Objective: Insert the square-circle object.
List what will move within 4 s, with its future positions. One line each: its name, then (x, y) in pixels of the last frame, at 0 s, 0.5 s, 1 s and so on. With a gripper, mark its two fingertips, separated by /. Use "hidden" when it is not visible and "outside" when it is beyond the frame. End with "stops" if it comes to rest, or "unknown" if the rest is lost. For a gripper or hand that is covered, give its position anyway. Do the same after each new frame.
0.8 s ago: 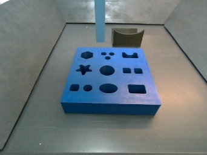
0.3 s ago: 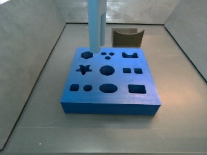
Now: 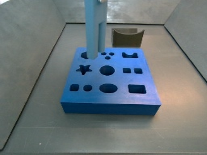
light blue square-circle peg: (96, 17) (93, 26) (88, 30) (87, 41) (86, 51) (83, 60) (76, 60) (75, 62) (76, 68)
gripper: (104, 1)/outside (97, 14)/(87, 7) (88, 23)/(85, 14) (80, 29)/(83, 19) (78, 49)/(84, 37) (77, 54)/(83, 43) (66, 54)/(72, 43) (68, 54)/(73, 43) (70, 64)/(75, 53)

